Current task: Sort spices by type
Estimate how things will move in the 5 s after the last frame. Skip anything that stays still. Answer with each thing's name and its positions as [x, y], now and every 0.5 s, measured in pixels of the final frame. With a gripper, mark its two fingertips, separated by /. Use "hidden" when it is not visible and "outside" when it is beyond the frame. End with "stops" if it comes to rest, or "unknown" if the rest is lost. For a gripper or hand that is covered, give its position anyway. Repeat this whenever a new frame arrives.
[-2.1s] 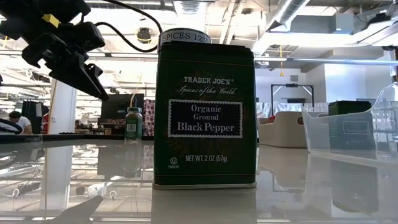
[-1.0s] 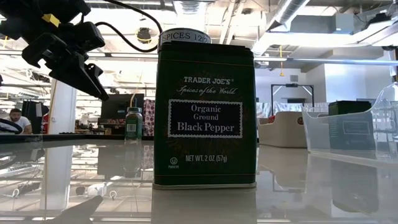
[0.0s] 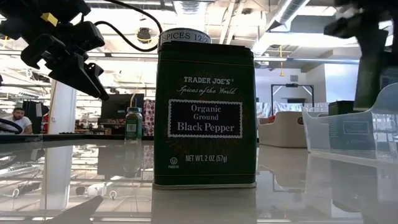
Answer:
green black pepper tin: [382, 84] [377, 110] [377, 119] [377, 126] stops
robot's right gripper: outside/[379, 69] [386, 88]/[366, 92] [393, 107]/[370, 110] [385, 107]/[365, 110] [388, 107]/[366, 110] [385, 107]/[363, 110] [388, 106]/[362, 110] [387, 91]/[358, 97] [317, 55]/[313, 62] [256, 53]/[266, 59] [254, 62]/[264, 68]

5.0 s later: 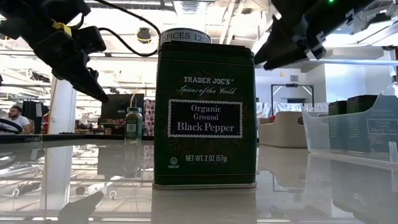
robot's left gripper: [105, 98]/[99, 91] [78, 102]/[70, 92] outside outside outside outside outside outside outside outside outside
robot's right gripper: [254, 62]/[264, 68] [261, 55]/[270, 60] [264, 59]/[272, 63] stops

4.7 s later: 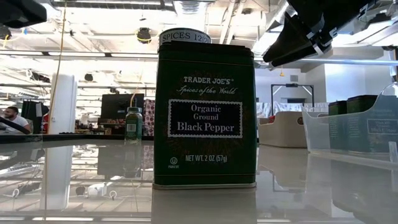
red-lidded spice can: hidden hidden [6, 116] [104, 114] [163, 113] hidden hidden hidden hidden hidden hidden
tall spice jar with white lettered lid: [185, 102] [185, 102] [185, 102] [197, 103] [205, 104] stops
robot's left gripper: outside outside outside [114, 115]/[99, 114] [181, 91]/[177, 88] [214, 89]/[212, 86] [220, 100]/[220, 96] [206, 114]/[208, 112] [209, 117]/[212, 114] [209, 117]/[212, 114] [190, 75]/[191, 68]
robot's right gripper: [264, 60]/[273, 64] [264, 60]/[273, 64] [267, 63]/[275, 66] [292, 77]/[300, 78] [307, 73]/[316, 74] [307, 74]/[316, 75] stops

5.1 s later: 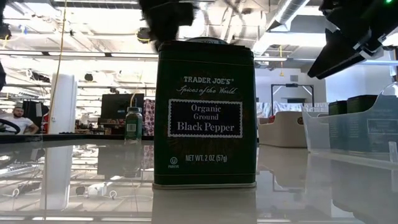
robot's left gripper: [181, 72]/[181, 65] [125, 75]/[122, 64] [109, 85]/[103, 76] [103, 90]/[96, 82] [103, 90]/[96, 82] [99, 93]/[92, 86] stops
robot's right gripper: [308, 74]/[316, 75] [298, 77]/[309, 78] [288, 76]/[301, 78] [281, 75]/[296, 79] [234, 63]/[238, 67] [221, 78]/[218, 79] [210, 102]/[205, 103] [216, 109]/[210, 110] [217, 107]/[212, 108] [216, 104]/[211, 107] [219, 120]/[214, 122]

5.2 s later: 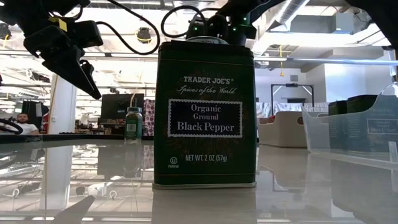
robot's left gripper: [98, 94]/[89, 88] [97, 95]/[88, 89] [97, 95]/[88, 89] [103, 92]/[98, 85] [105, 93]/[109, 84] [141, 84]/[159, 66] [183, 106]/[214, 94] [202, 113]/[236, 104] [196, 113]/[230, 106] [196, 133]/[231, 129] [199, 140]/[235, 135]
robot's right gripper: [220, 118]/[215, 121] [214, 102]/[211, 104] [238, 107]/[242, 107] [262, 92]/[269, 94] [269, 81]/[278, 85] [276, 79]/[285, 81] [298, 85]/[308, 84] [329, 71]/[334, 77] [342, 76]/[345, 83] [352, 74]/[353, 83] [352, 74]/[353, 83]

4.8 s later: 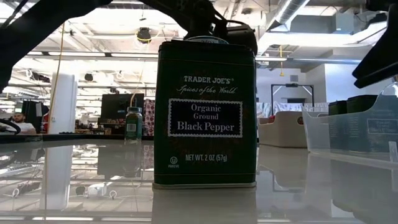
red-lidded spice can: hidden hidden hidden [160, 85] [162, 82] [165, 79] [168, 77] [173, 77] [178, 77] hidden hidden
robot's left gripper: [199, 140]/[234, 135] [197, 142]/[232, 139] [200, 136]/[230, 131] [138, 88]/[164, 83] [144, 87]/[169, 77] [149, 88]/[171, 75] [151, 83]/[171, 64] [163, 84]/[182, 62] [164, 85]/[184, 64] [168, 86]/[187, 64] [184, 82]/[204, 56]
robot's right gripper: [352, 74]/[353, 83] [352, 74]/[353, 83] [351, 75]/[352, 83] [349, 74]/[351, 83] [340, 76]/[344, 84] [276, 81]/[275, 73] [212, 80]/[215, 69] [205, 74]/[210, 65] [208, 79]/[210, 65] [207, 82]/[214, 70] [210, 86]/[213, 71]

